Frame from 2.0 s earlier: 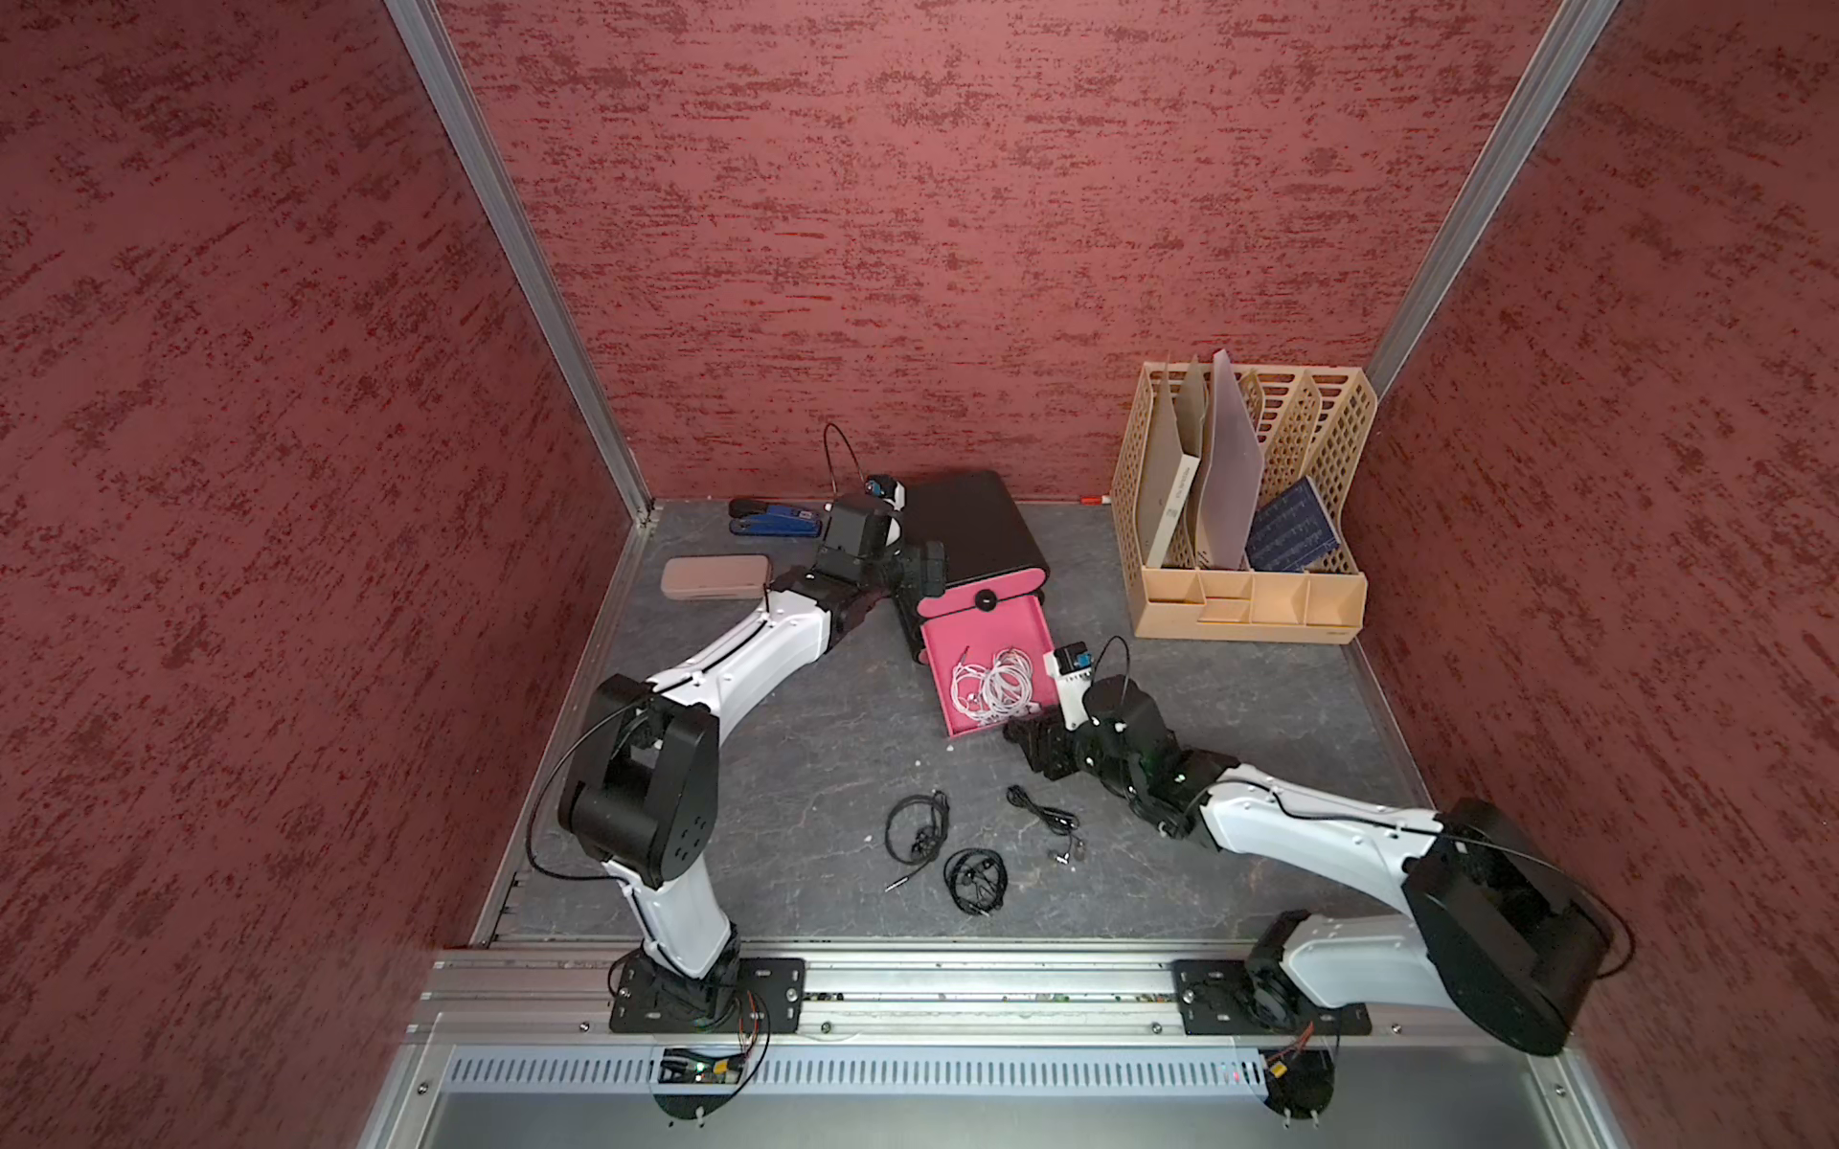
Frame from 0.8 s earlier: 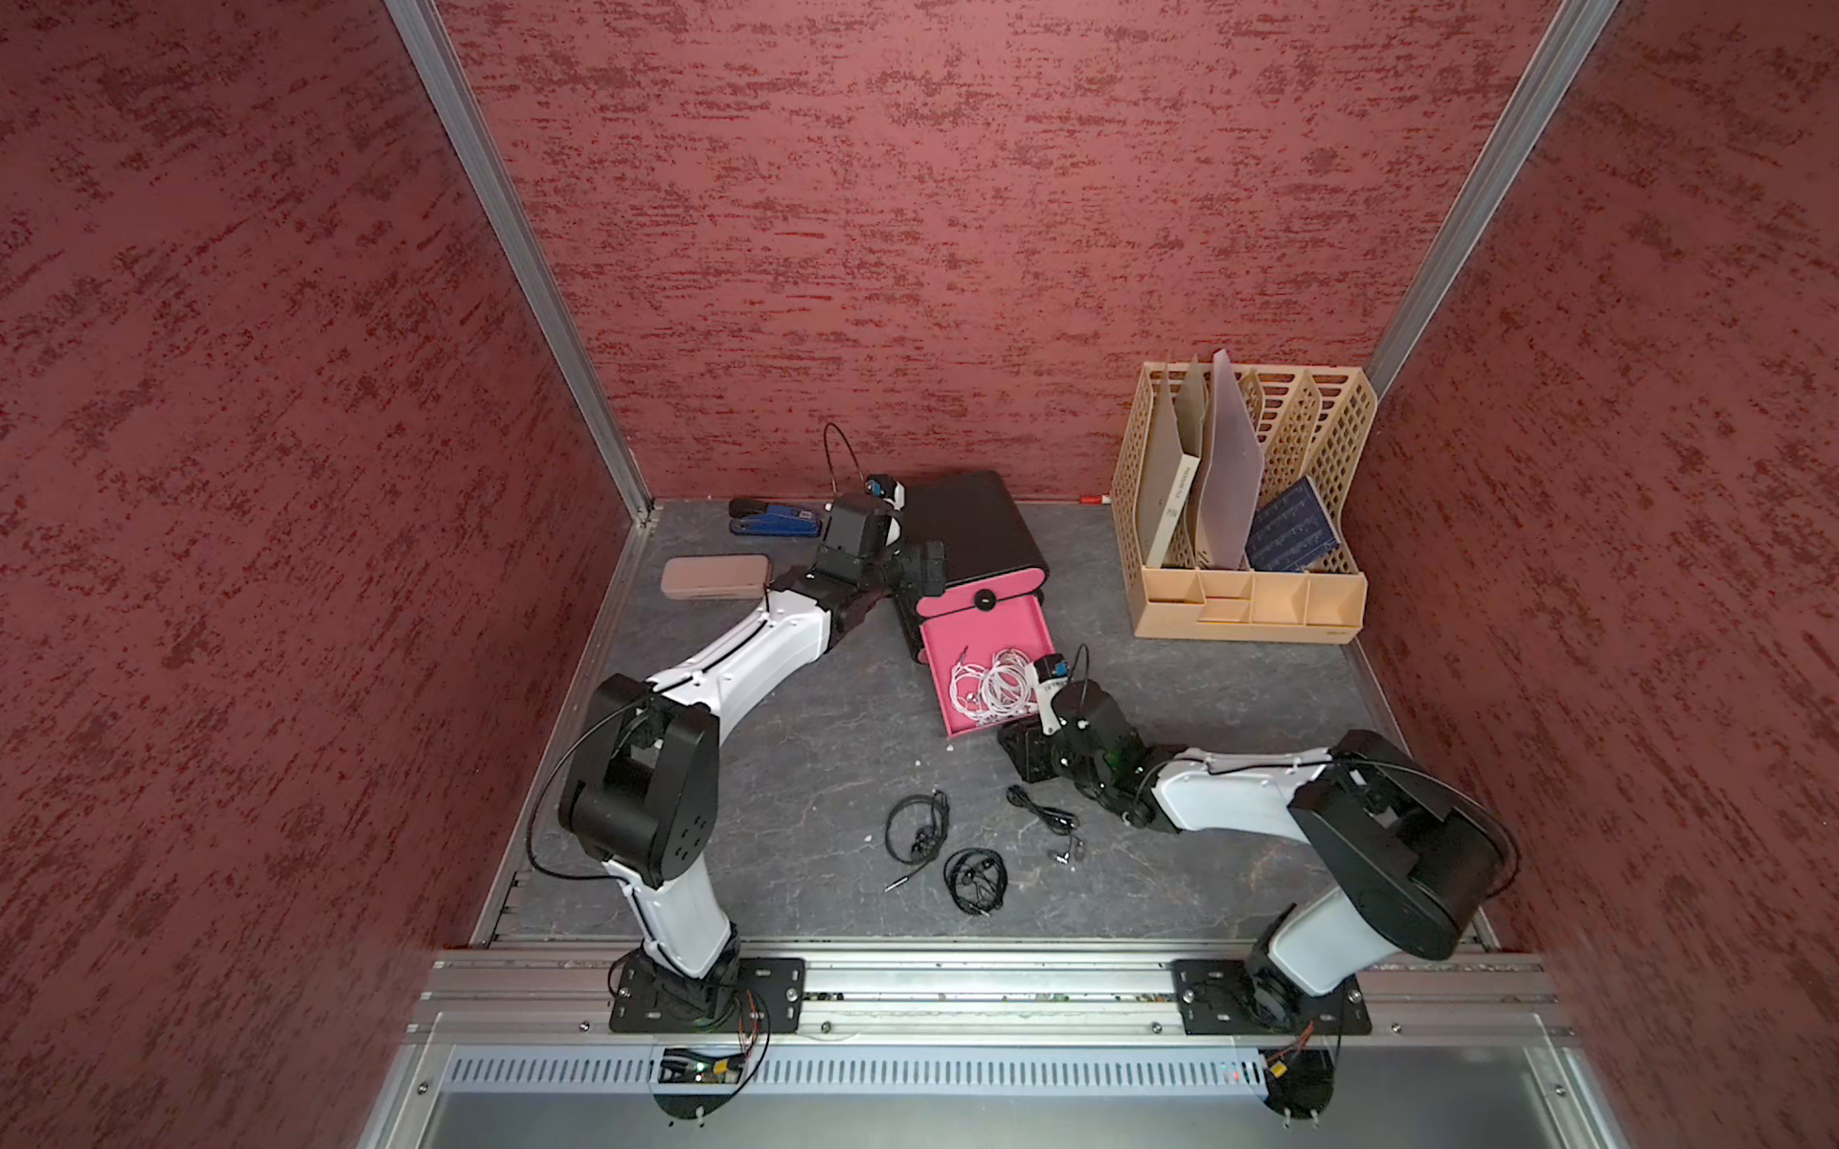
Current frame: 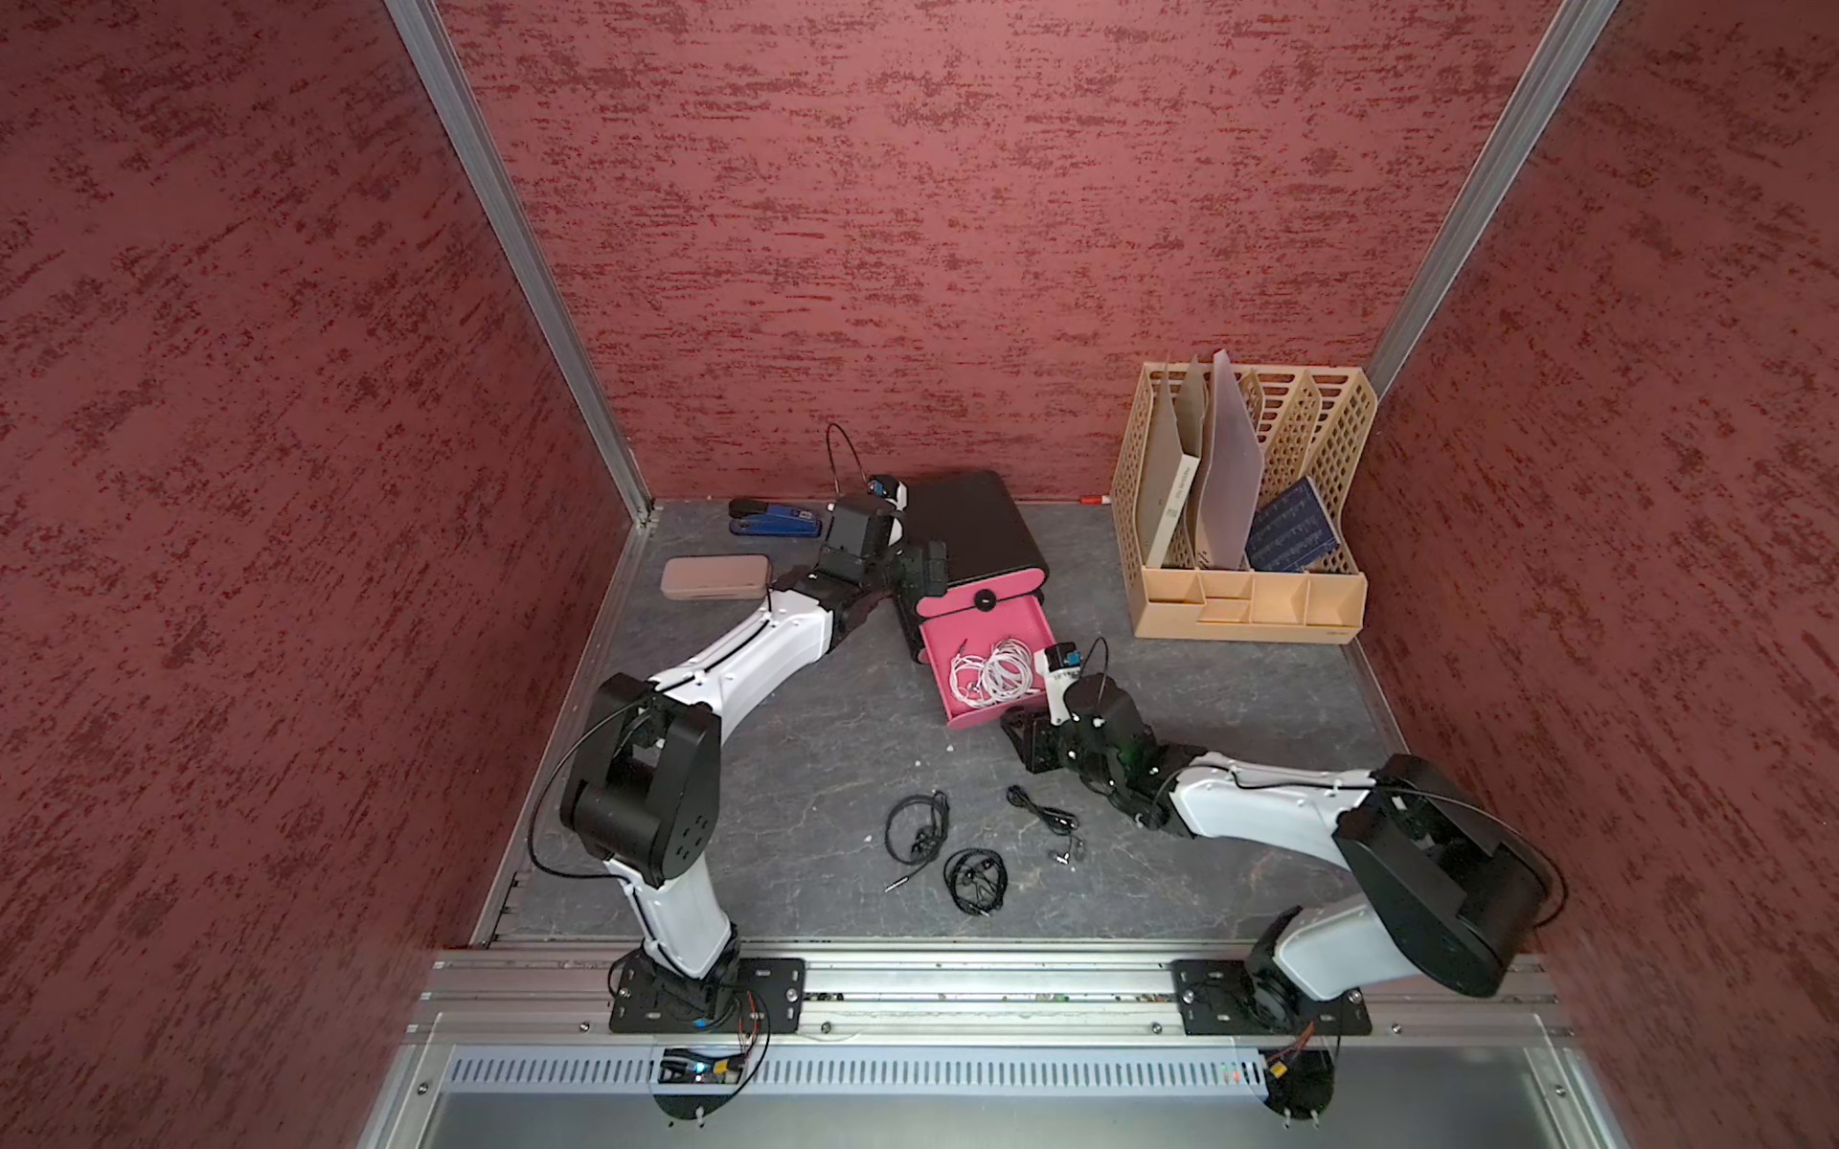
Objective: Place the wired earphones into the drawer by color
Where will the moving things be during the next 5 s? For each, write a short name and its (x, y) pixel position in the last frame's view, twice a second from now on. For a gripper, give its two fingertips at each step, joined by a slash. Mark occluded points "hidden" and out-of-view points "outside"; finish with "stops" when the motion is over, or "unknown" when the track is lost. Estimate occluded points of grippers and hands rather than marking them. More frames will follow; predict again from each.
pink middle drawer: (988, 655) (984, 643) (977, 623) (971, 606) (965, 586) (961, 575) stops
white wired earphones: (991, 675) (986, 661) (980, 646) (971, 629) (963, 612) (960, 603) hidden hidden hidden hidden hidden
robot's left gripper: (884, 556)/(948, 559) (885, 556)/(949, 559) (887, 556)/(950, 560) (887, 556)/(951, 560) (887, 557)/(951, 560) (887, 557)/(951, 560) (884, 557)/(947, 559) (856, 573)/(922, 571) (851, 635)/(912, 636) stops
robot's right gripper: (1002, 721)/(1021, 717) (998, 703)/(1017, 700) (989, 688)/(1008, 685) (983, 667)/(1002, 664) (977, 643)/(996, 640) (969, 626)/(988, 623) (962, 614)/(988, 610) (973, 641)/(1003, 638) (972, 662)/(998, 664) (965, 639)/(988, 642) (968, 638)/(986, 640)

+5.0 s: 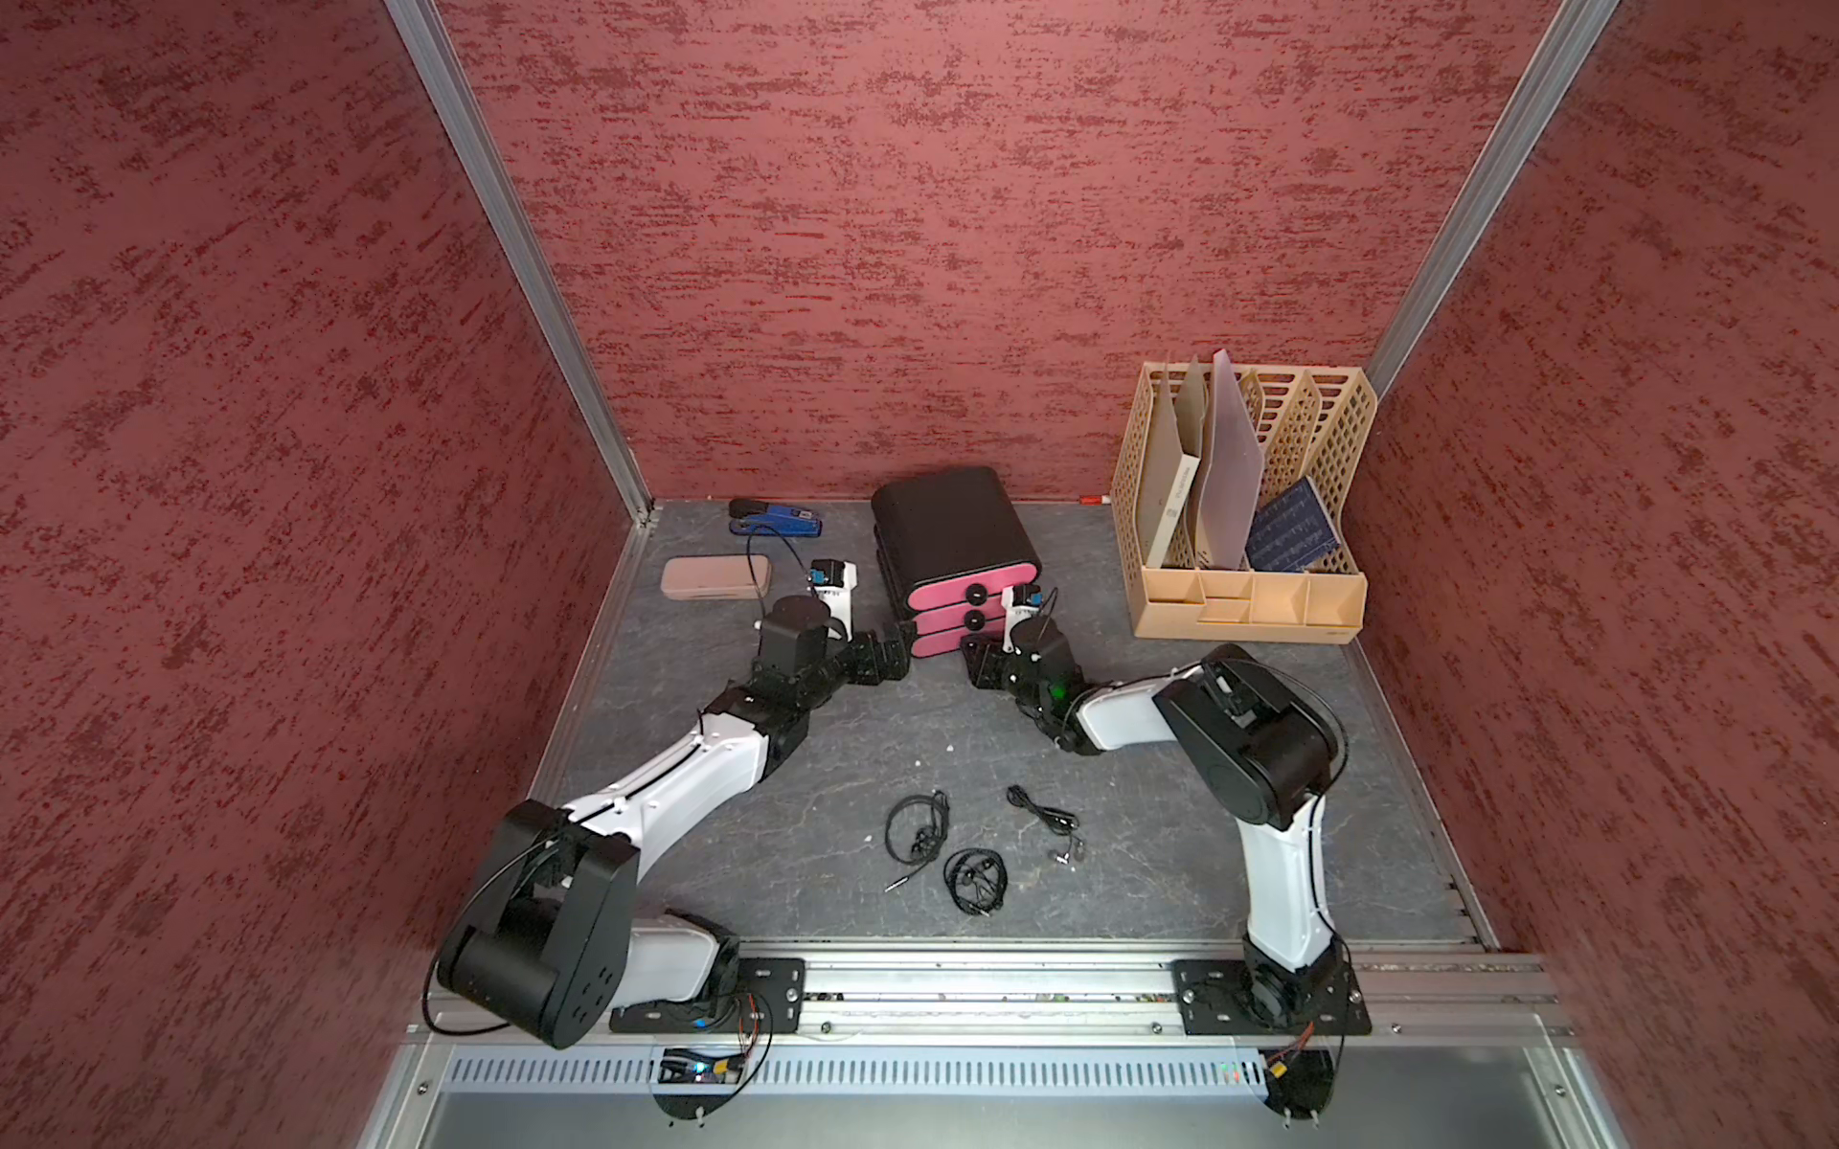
pink bottom drawer: (960, 597) (963, 605) (971, 628) (980, 657) (987, 673) stops
bundled black earphones: (1046, 819) (1046, 819) (1046, 819) (1046, 819) (1046, 819) (1046, 819) (1046, 819) (1046, 819) (1040, 810) (1040, 801) (1037, 744)
robot's right gripper: (968, 638)/(986, 640) (974, 647)/(991, 649) (986, 670)/(1002, 672) (1000, 705)/(1017, 706) (1003, 721)/(1019, 722) (1004, 730)/(1034, 732) (1032, 775)/(1065, 770) (1037, 822)/(1070, 810) (1029, 827)/(1055, 815) (1043, 814)/(1050, 811) (1041, 757)/(1047, 754)

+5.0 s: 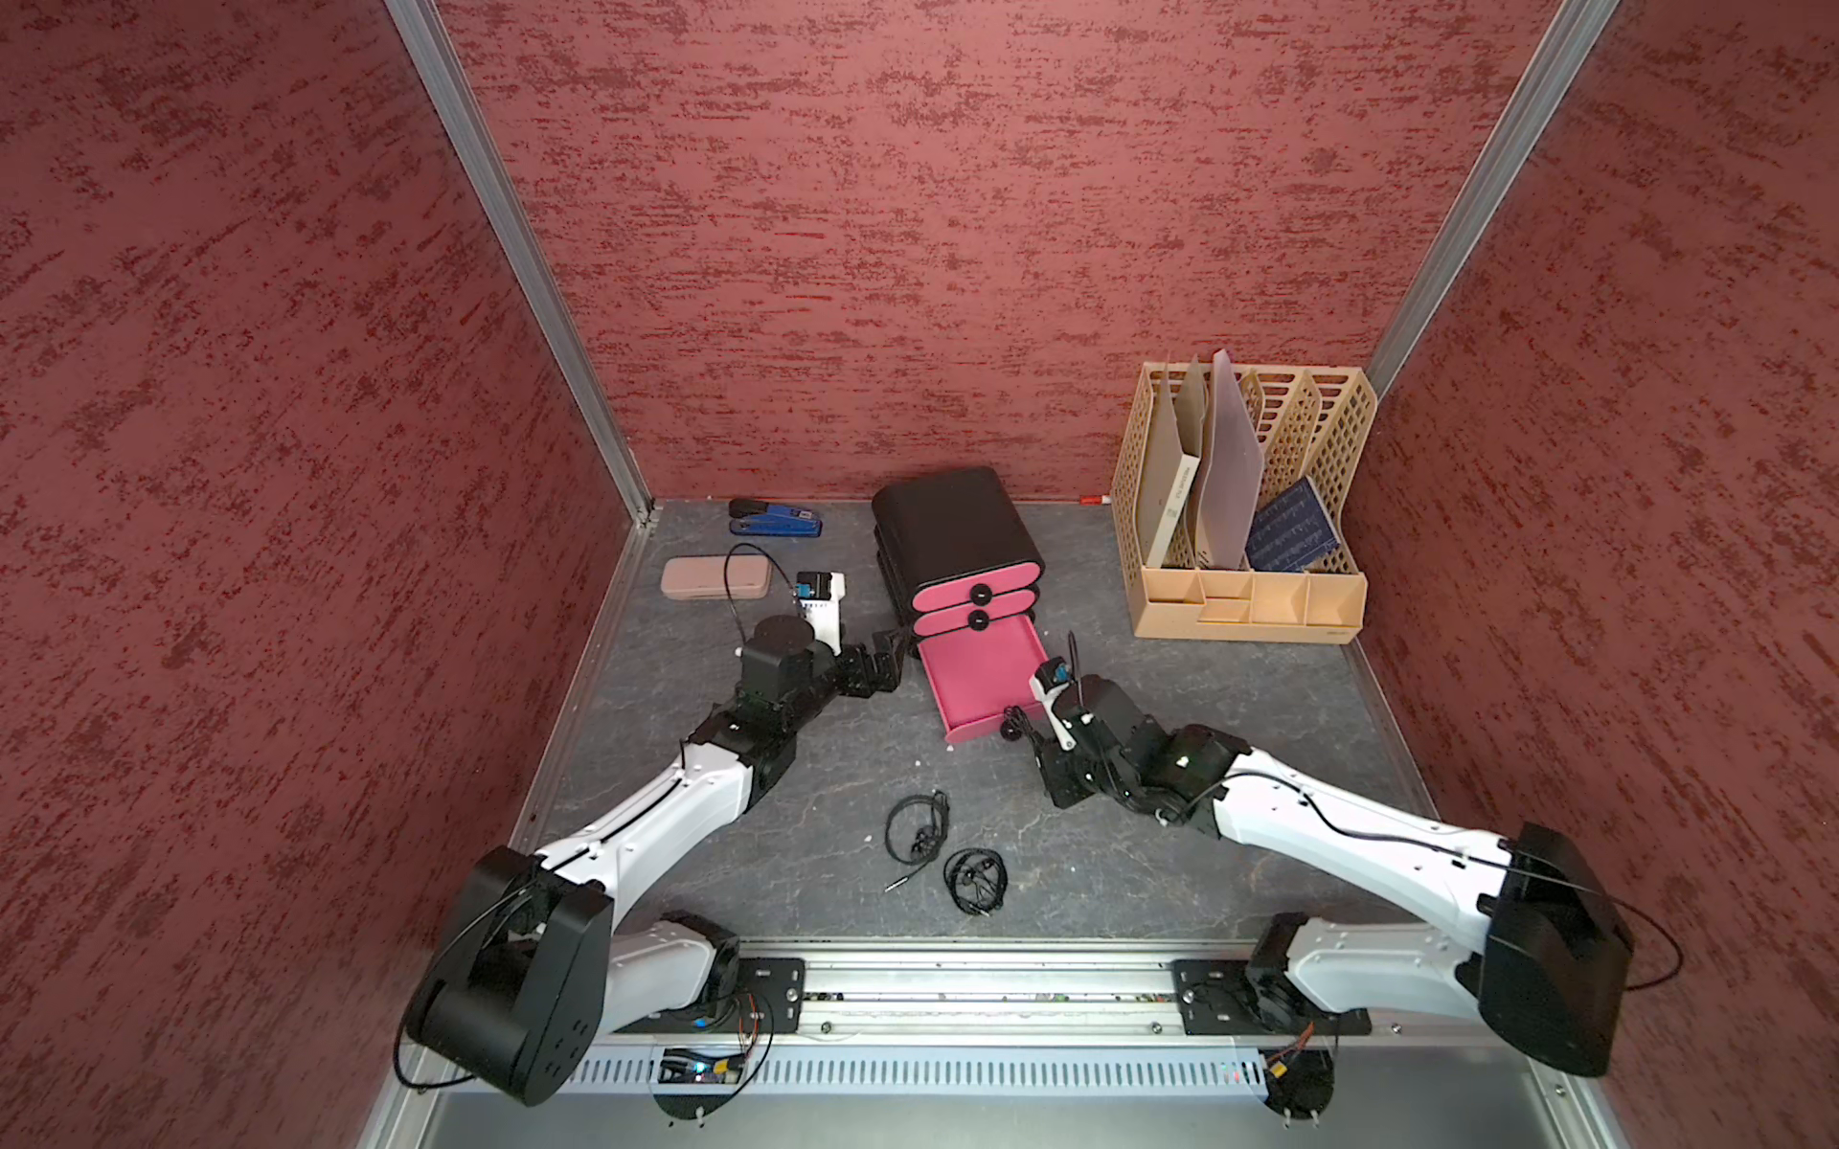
bundled black earphones: (1037, 744) (1015, 683) stops
robot's left gripper: (845, 627)/(906, 632) (844, 629)/(906, 635) (845, 629)/(906, 635) (845, 628)/(906, 634) (843, 625)/(905, 632) (855, 660)/(917, 671) (863, 767)/(931, 782) (848, 811)/(916, 829) (866, 814)/(913, 826) (882, 814)/(910, 820) (889, 823)/(898, 826)
robot's right gripper: (1041, 758)/(1047, 754) (1017, 693)/(1022, 690) (1018, 661)/(1022, 659) (1020, 664)/(1025, 662) (1015, 674)/(1043, 664) (1043, 672)/(1083, 662) (1050, 713)/(1089, 702) stops

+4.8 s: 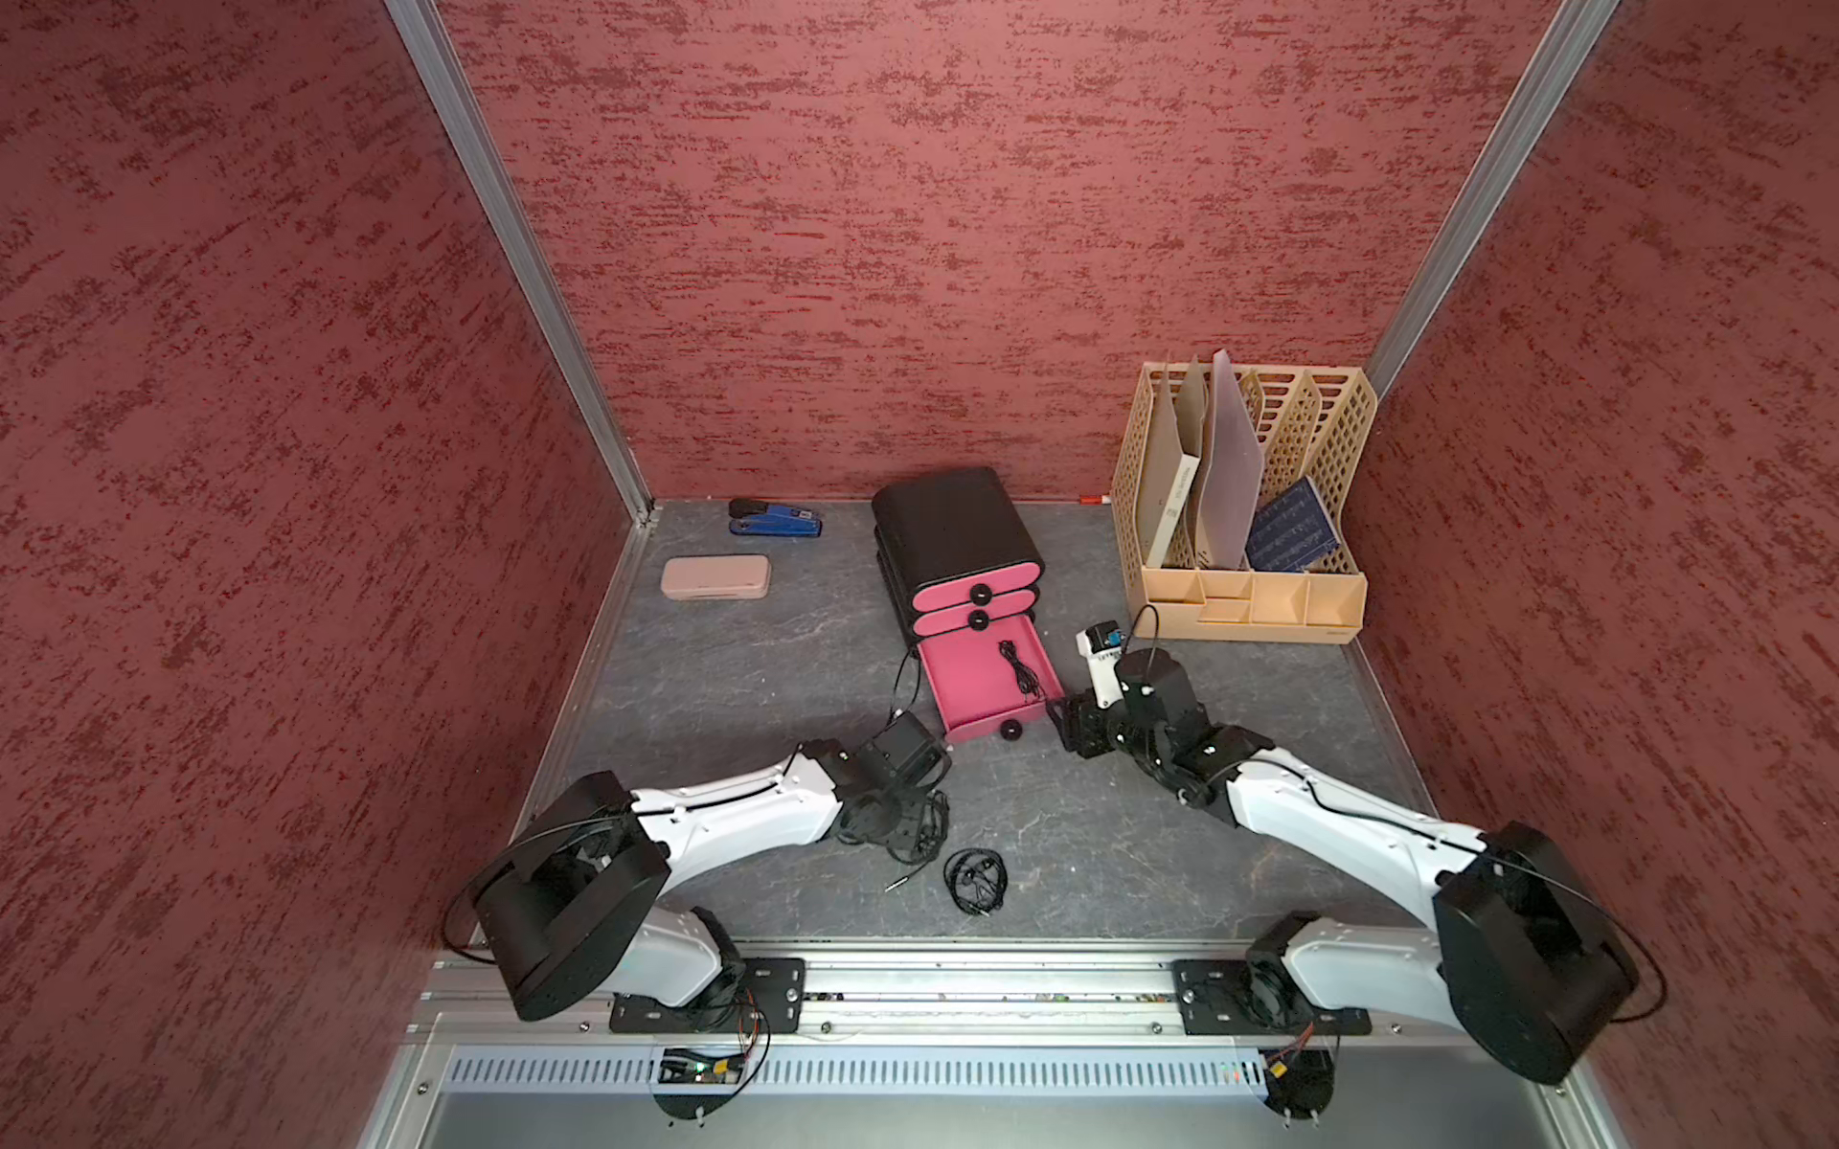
loosely looped black earphones: (917, 833) (917, 833) (910, 807) (921, 749) (953, 688) (980, 661) (990, 665) (988, 676) stops
robot's left gripper: (887, 820)/(903, 824) (892, 824)/(895, 824) (889, 802)/(892, 802) (901, 732)/(904, 733) (937, 667)/(940, 668) (966, 633)/(969, 634) (979, 643)/(982, 644) (975, 667)/(977, 667) (933, 656)/(982, 667) (868, 669)/(933, 677) (844, 711)/(906, 721)
robot's right gripper: (1048, 706)/(1087, 695) (1048, 706)/(1087, 695) (1051, 705)/(1090, 693) (1055, 704)/(1095, 692) (1065, 700)/(1107, 690) (1071, 696)/(1113, 687) (1073, 696)/(1114, 687) (1073, 696)/(1114, 686) (1067, 697)/(1108, 687) (1044, 726)/(1080, 714) (1014, 796)/(1045, 786)

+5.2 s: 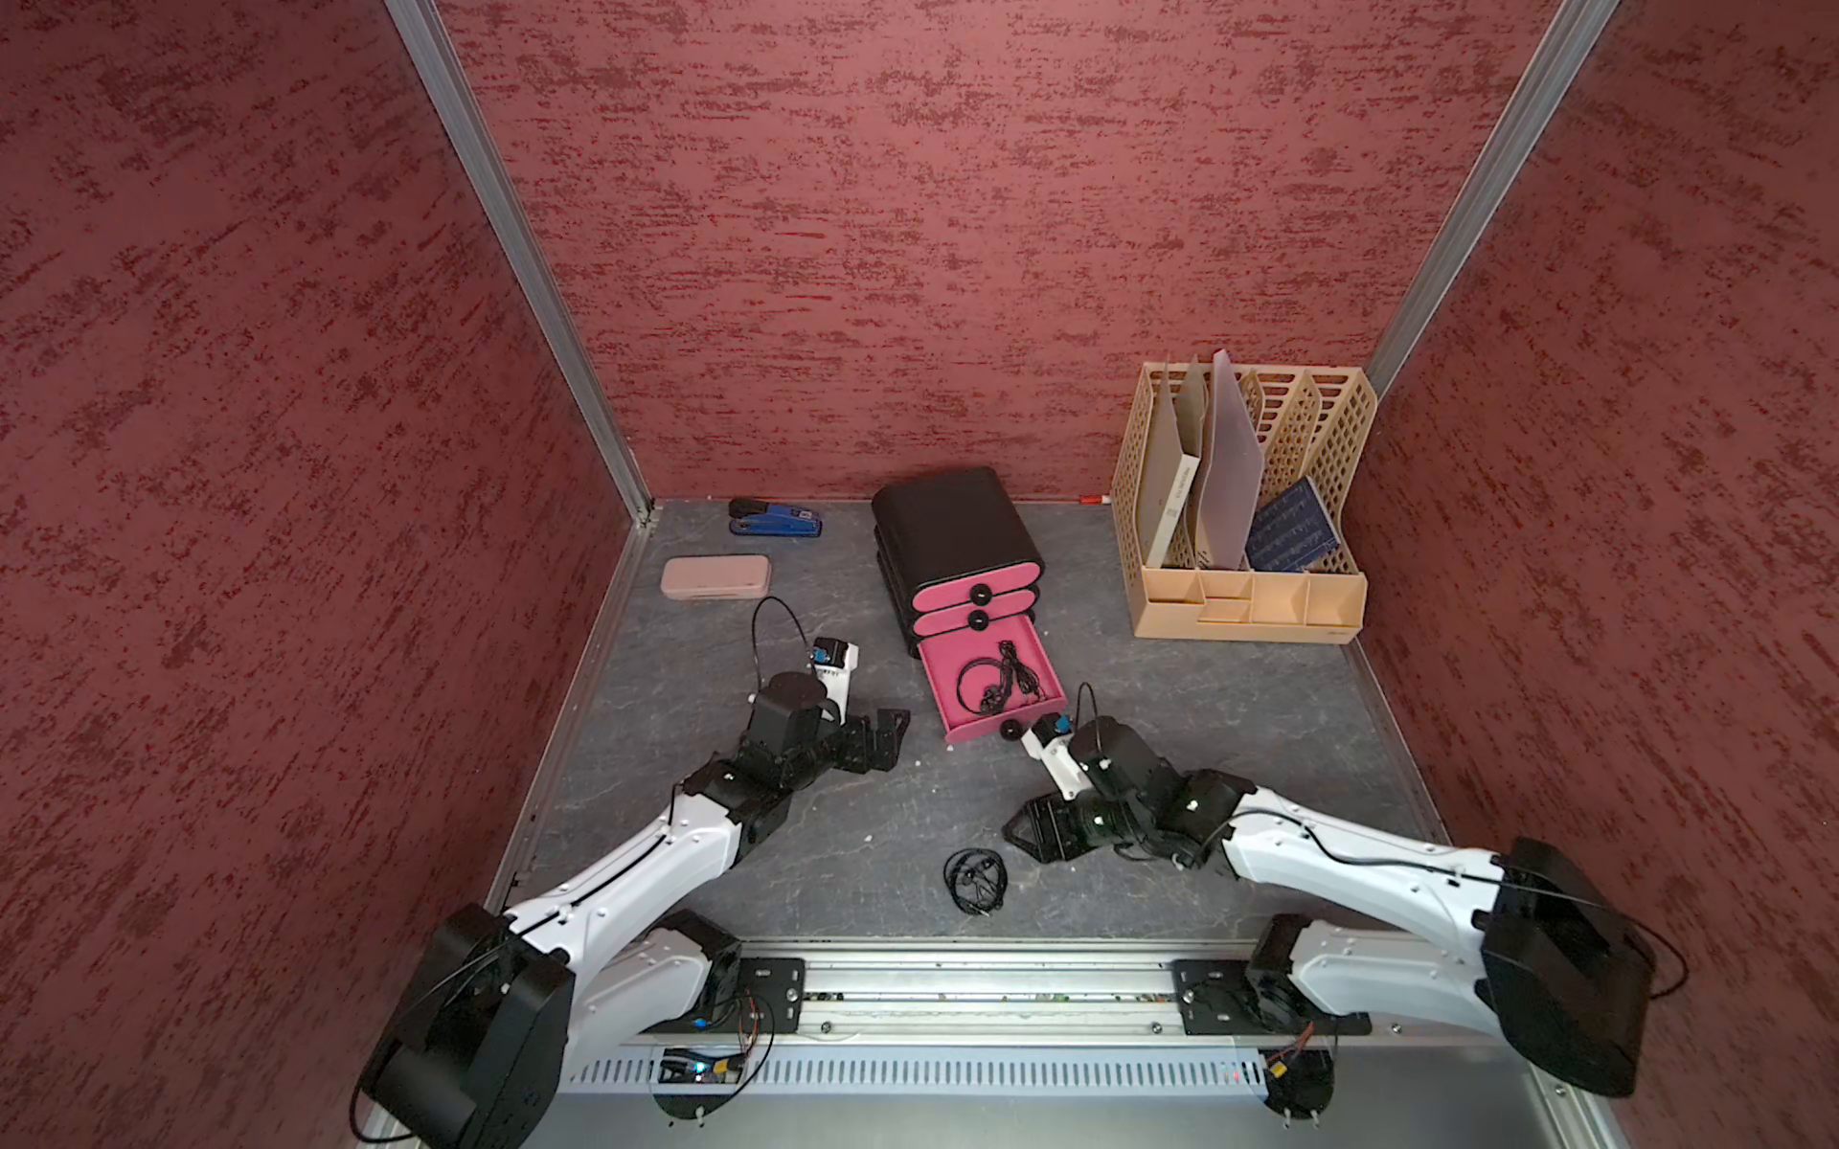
tightly coiled black earphones: (974, 879) (974, 879) (975, 879) (976, 879) (979, 873) (987, 821) (991, 740) (981, 696) (967, 676) (957, 663) (957, 661)
robot's right gripper: (1004, 836)/(1036, 823) (989, 902)/(1020, 880) (983, 904)/(1005, 886) (990, 899)/(1000, 891) (995, 890)/(997, 888) (996, 837)/(999, 835) (1005, 749)/(1007, 748) (991, 703)/(994, 702) (967, 673)/(969, 671) (959, 655)/(962, 654) (960, 653)/(962, 652)

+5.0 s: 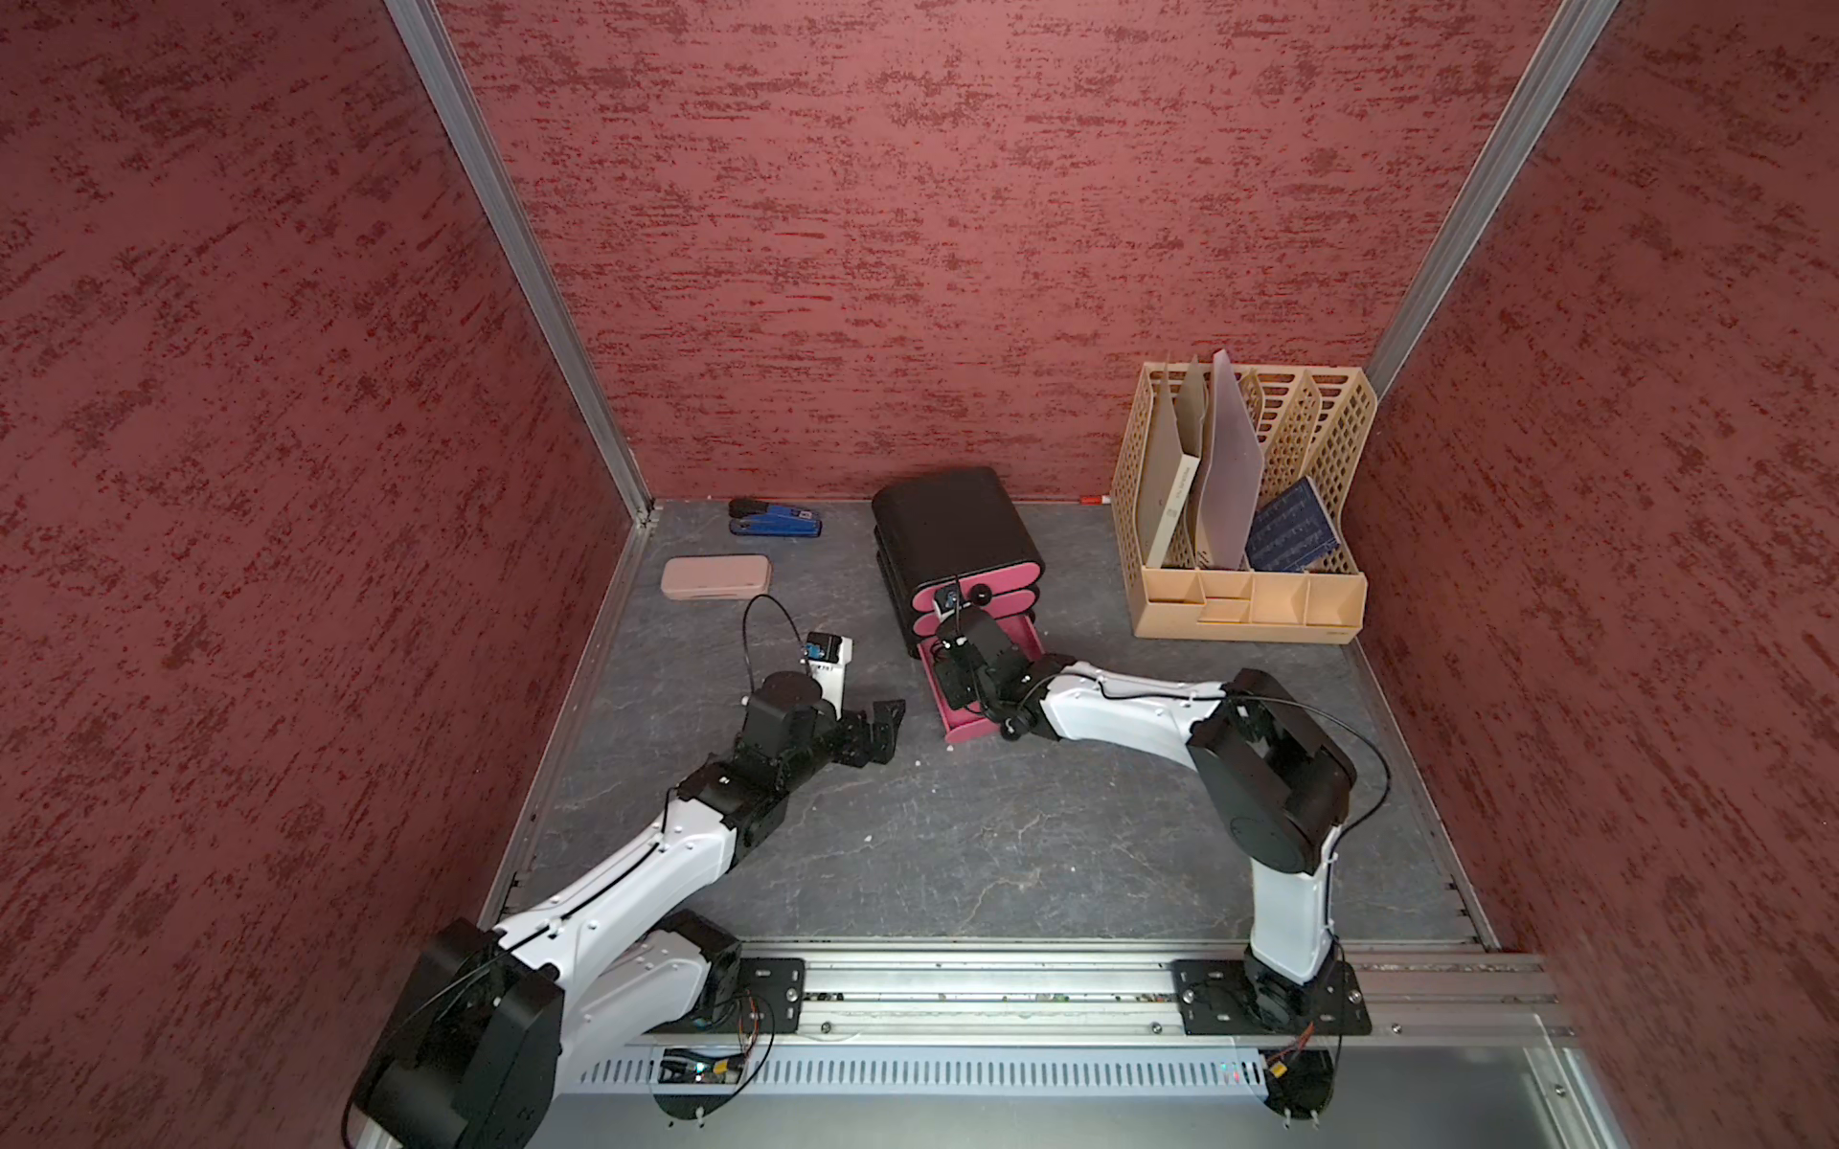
robot's left gripper: (839, 694)/(902, 706) (839, 694)/(902, 705) (837, 694)/(901, 706) (835, 695)/(899, 707) (835, 697)/(899, 709) (835, 697)/(899, 709) (835, 697)/(899, 708) (835, 697)/(899, 708) (835, 696)/(899, 708) (832, 690)/(897, 700) (853, 624)/(919, 626)
robot's right gripper: (961, 653)/(963, 652) (954, 661)/(983, 648) (980, 691)/(1014, 679) (1007, 745)/(1041, 736) (998, 744)/(1028, 738) (996, 737)/(1022, 733) (1001, 732)/(1021, 728) stops

